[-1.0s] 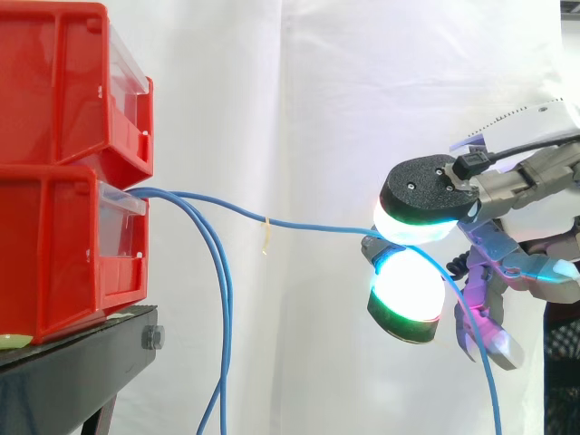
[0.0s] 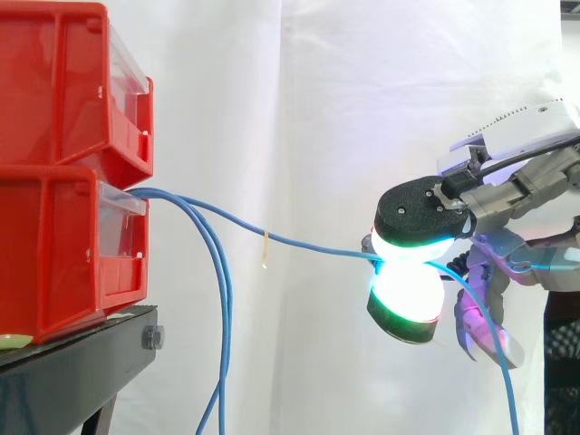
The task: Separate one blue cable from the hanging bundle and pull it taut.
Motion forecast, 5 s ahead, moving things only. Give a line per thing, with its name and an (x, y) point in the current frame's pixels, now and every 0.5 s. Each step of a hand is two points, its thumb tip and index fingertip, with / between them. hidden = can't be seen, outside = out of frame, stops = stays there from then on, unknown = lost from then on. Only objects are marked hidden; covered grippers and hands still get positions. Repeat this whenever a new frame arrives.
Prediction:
blue cable with yellow tag: (362, 255) (364, 253) (370, 257) (383, 271) (390, 273) (390, 247) (391, 234) (393, 230) (393, 223) (390, 211) (397, 213)
robot hand with glowing fingertips: (406, 269)/(411, 254) (404, 266)/(409, 250) (411, 270)/(414, 254) (432, 287)/(434, 272) (443, 288)/(444, 271) (433, 255)/(434, 238) (429, 239)/(430, 222) (429, 234)/(432, 217) (428, 227)/(432, 210) (423, 216)/(427, 198) (430, 218)/(433, 201)

